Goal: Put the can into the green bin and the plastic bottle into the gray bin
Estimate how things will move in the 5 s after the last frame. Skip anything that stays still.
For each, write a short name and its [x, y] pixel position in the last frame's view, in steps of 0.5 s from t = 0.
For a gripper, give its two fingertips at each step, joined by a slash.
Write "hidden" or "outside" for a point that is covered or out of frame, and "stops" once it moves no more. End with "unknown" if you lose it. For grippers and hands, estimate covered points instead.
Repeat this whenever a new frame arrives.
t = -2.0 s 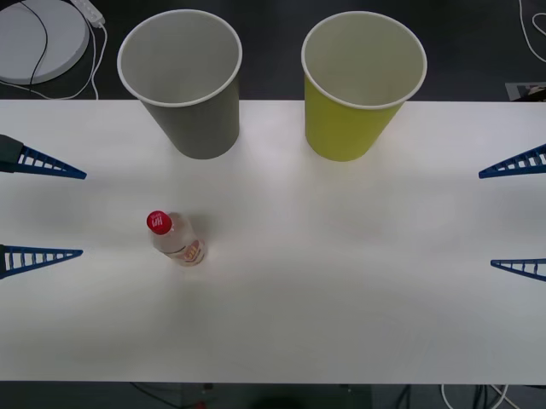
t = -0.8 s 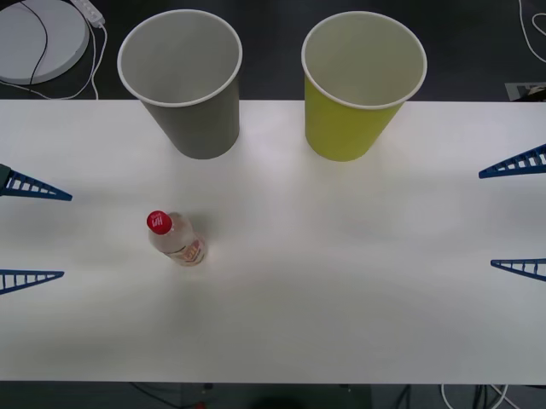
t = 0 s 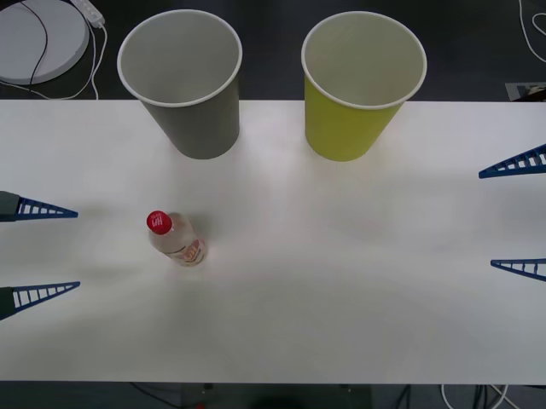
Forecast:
clear plastic bottle with red cap: [177, 239] [177, 239] [177, 239] [177, 239] [177, 239] [177, 239] [177, 239] [178, 237] [176, 233] [161, 224] [136, 209]
robot's left gripper: [77, 282]/[76, 219] [103, 280]/[99, 218] [133, 279]/[124, 221] [153, 273]/[140, 217] [176, 267]/[163, 212] [201, 263]/[186, 209] [204, 257]/[190, 210] [199, 237]/[195, 224] [200, 233]/[196, 221] [186, 227]/[182, 214] [160, 208]/[154, 196]

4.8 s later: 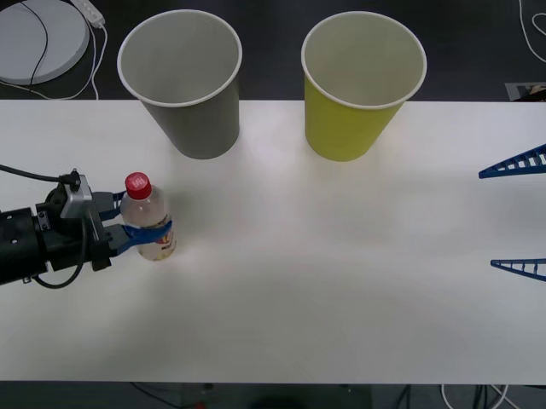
clear plastic bottle with red cap: [148, 217] [118, 197] [88, 178] [60, 162] [33, 146] [29, 117] [33, 84] [37, 51] [63, 29] [96, 9] [129, 1]
robot's left gripper: [172, 217]/[166, 205] [142, 194]/[135, 183] [113, 175]/[105, 165] [93, 167]/[85, 156] [65, 149]/[57, 138] [33, 120]/[26, 109] [39, 83]/[33, 72] [68, 53]/[62, 42] [96, 12]/[90, 2] outside outside

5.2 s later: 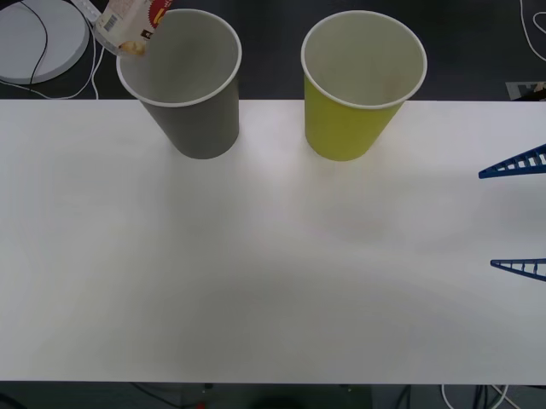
clear plastic bottle with red cap: [143, 2] [163, 10] [202, 70] [192, 80] [206, 89] [200, 112] stops
robot's left gripper: outside outside [207, 7]/outside [208, 9]/outside [199, 17]/outside [150, 57]/[131, 13] [106, 101]/[99, 52] [100, 159]/[96, 103] [95, 203]/[94, 142] [97, 241]/[98, 175] [81, 275]/[86, 203]

